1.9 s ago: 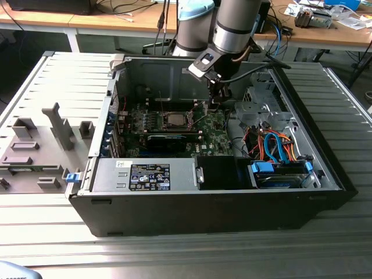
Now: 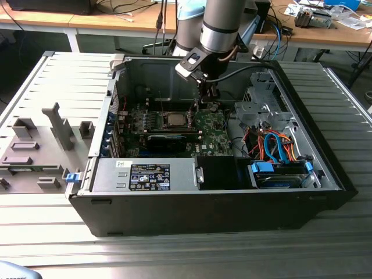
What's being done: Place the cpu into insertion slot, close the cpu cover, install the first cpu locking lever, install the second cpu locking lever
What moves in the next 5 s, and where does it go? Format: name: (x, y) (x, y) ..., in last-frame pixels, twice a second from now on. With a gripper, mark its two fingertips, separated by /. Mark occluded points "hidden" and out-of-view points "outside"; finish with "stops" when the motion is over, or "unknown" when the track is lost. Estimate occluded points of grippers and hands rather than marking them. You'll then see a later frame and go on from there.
metal cpu cover: (193, 111) (192, 111) (191, 111) (189, 111) (182, 115) (177, 119) stops
gripper: (202, 109)/(202, 109) (200, 109)/(200, 109) (199, 109)/(199, 109) (198, 109)/(198, 109) (197, 109)/(197, 109) (195, 109)/(195, 109) (194, 109)/(194, 109) (192, 109)/(192, 109) stops

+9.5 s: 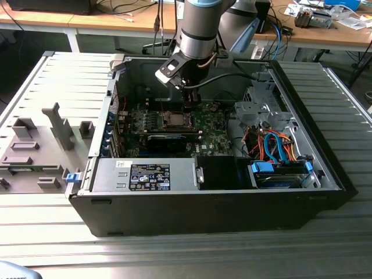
gripper: (187, 113)/(187, 113) (185, 114)/(185, 114) (182, 115)/(182, 114) (181, 115)/(181, 115) (180, 115)/(180, 115) (180, 116)/(180, 115) stops

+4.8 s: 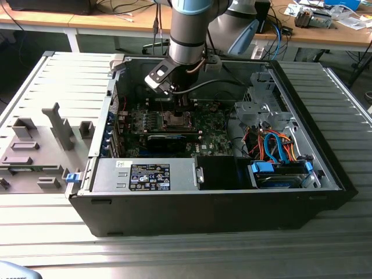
gripper: (178, 117)/(178, 117) (178, 117)/(178, 117) (178, 118)/(178, 118) (177, 118)/(177, 118) (176, 119)/(176, 118) (172, 119)/(172, 119) (171, 120)/(171, 120) (171, 120)/(171, 120) (175, 120)/(175, 120) (177, 119)/(177, 119) (177, 116)/(177, 116)

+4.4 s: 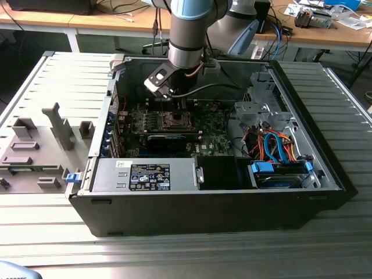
gripper: (177, 119)/(177, 119) (177, 116)/(177, 116) (178, 114)/(178, 114) stops

